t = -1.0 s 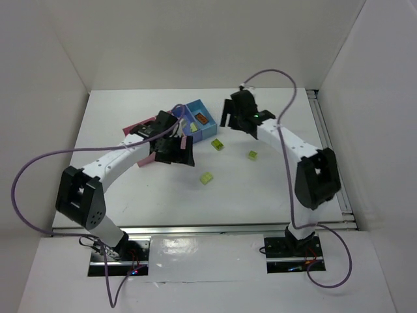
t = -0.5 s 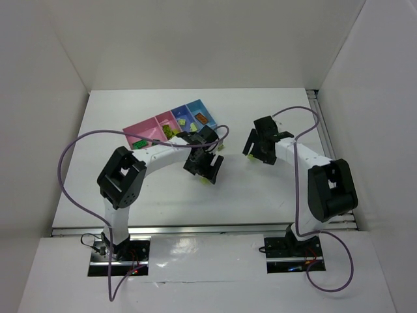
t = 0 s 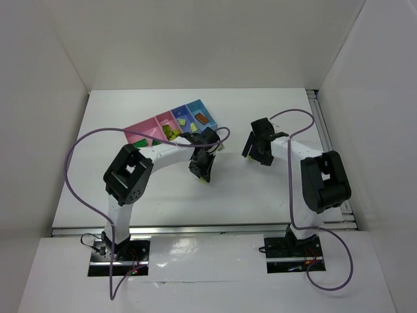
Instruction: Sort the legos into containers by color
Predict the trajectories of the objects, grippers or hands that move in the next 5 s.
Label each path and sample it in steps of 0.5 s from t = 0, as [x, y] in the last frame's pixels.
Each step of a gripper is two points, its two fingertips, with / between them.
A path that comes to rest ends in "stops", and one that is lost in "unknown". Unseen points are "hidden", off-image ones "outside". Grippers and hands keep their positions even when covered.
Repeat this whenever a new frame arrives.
pale green square lego: [207, 178] [201, 140] [186, 128] [185, 126] [185, 126] [185, 126] [185, 126] [185, 126] [185, 126] hidden [185, 126]
small pale green lego: [252, 155] [252, 155] hidden hidden [184, 123] [184, 123] [184, 123] [184, 123] [184, 123] hidden [184, 123]
lime green rectangular lego: [218, 145] [218, 145] [218, 145] [218, 145] [218, 145] [218, 145] hidden hidden hidden [174, 134] [174, 134]
robot's left gripper: [202, 178]/[203, 179] [199, 141]/[201, 142] [180, 128]/[189, 128] [164, 118]/[183, 115] [125, 142]/[145, 134] [127, 146]/[148, 138] [132, 144]/[152, 136] [134, 147]/[153, 139] [132, 149]/[151, 140] [116, 149]/[135, 137] [115, 150]/[134, 138]
robot's right gripper: [246, 156]/[261, 163] [248, 153]/[254, 156] [244, 145]/[251, 147] [202, 120]/[209, 121] [177, 117]/[193, 118] [210, 142]/[229, 139] [215, 152]/[230, 147] [219, 150]/[226, 147] [191, 128]/[198, 124] [167, 128]/[183, 121] [206, 119]/[228, 119]

